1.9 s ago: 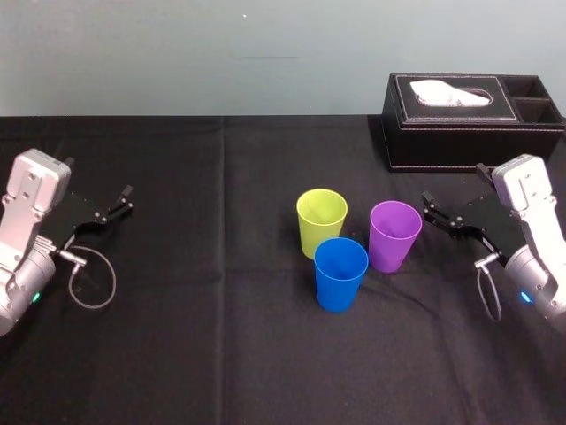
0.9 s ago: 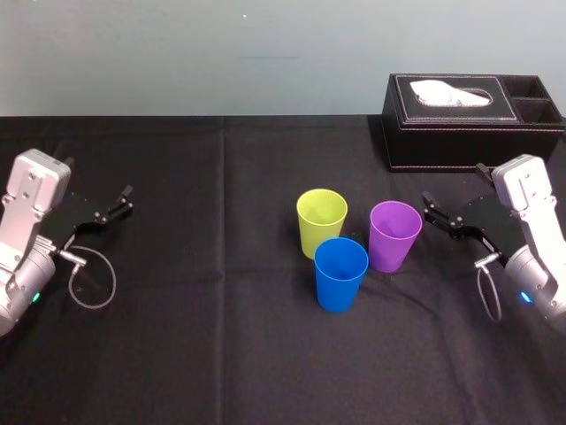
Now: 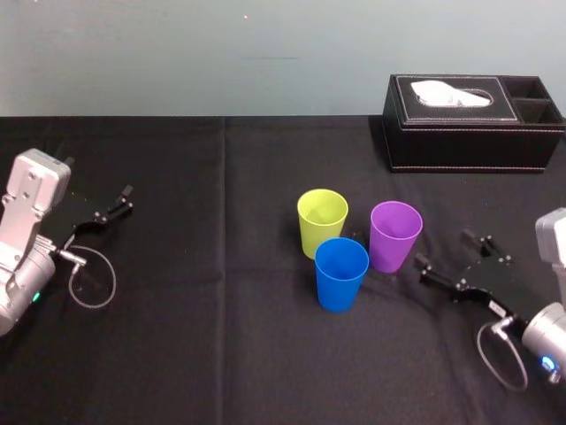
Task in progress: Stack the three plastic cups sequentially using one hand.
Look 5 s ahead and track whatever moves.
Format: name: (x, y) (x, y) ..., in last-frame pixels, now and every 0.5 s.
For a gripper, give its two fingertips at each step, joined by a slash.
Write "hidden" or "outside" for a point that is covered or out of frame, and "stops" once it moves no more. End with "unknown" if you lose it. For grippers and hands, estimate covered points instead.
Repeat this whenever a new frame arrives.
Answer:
purple plastic cup: (394, 236) (394, 236) (394, 236) (394, 236) (394, 236) (393, 236) (392, 210) (372, 197) (348, 189) (324, 181) (318, 189)
robot's right gripper: (415, 258)/(458, 236) (393, 268)/(434, 243) (379, 255)/(421, 229) (366, 238)/(408, 213) (360, 234)/(401, 211) (365, 231)/(397, 213) (366, 210)/(396, 192) (339, 157)/(367, 137) (302, 162)/(329, 141) (295, 177)/(320, 155) (292, 188)/(316, 165)

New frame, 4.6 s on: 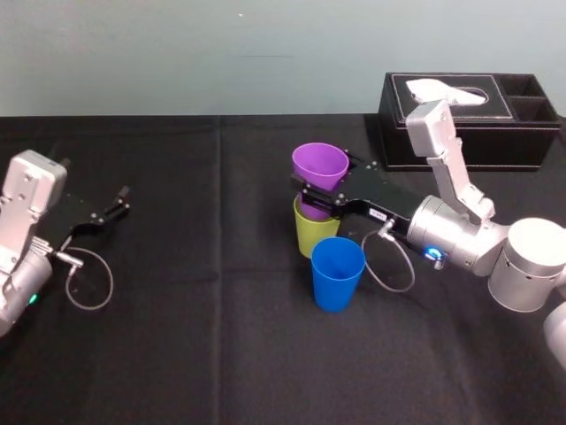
purple plastic cup: (319, 180) (318, 191) (316, 202) (315, 213) (317, 215) (320, 216) stops
robot's right gripper: (294, 179)/(320, 156) (291, 189)/(316, 167) (293, 193)/(317, 171) (289, 197)/(322, 167) (294, 191)/(329, 160) (326, 202)/(362, 170) (390, 253)/(429, 222) (385, 291)/(420, 256) (350, 305)/(378, 265) (334, 298)/(362, 259) (324, 289)/(351, 252)

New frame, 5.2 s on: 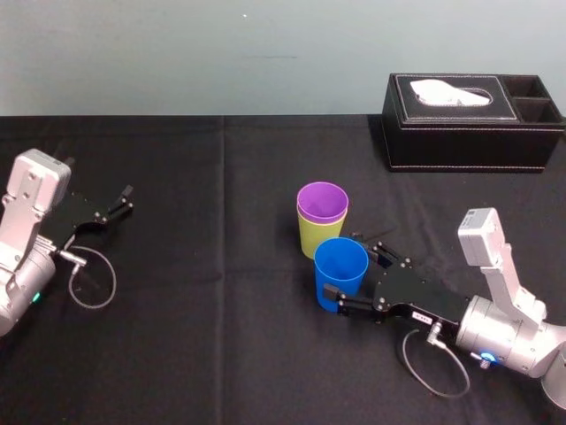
blue plastic cup: (340, 274) (340, 274) (340, 274) (338, 250) (336, 209) (334, 169) (331, 161) (326, 175) (325, 187) (322, 193) (319, 204)
robot's right gripper: (321, 287)/(349, 249) (311, 281)/(340, 243) (313, 278)/(338, 245) (320, 265)/(342, 236) (328, 208)/(349, 180) (313, 155)/(334, 128) (305, 159)/(327, 133) (303, 175)/(323, 149) (301, 190)/(321, 164) (302, 197)/(322, 171) (301, 199)/(325, 168)

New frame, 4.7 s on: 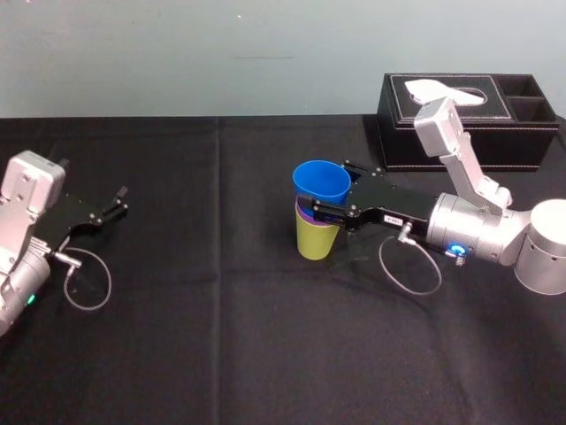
blue plastic cup: (320, 195) (317, 211) stops
robot's right gripper: (302, 197)/(322, 171) (300, 202)/(327, 166) (326, 173)/(361, 143) (378, 159)/(426, 144) (380, 171)/(428, 158) stops

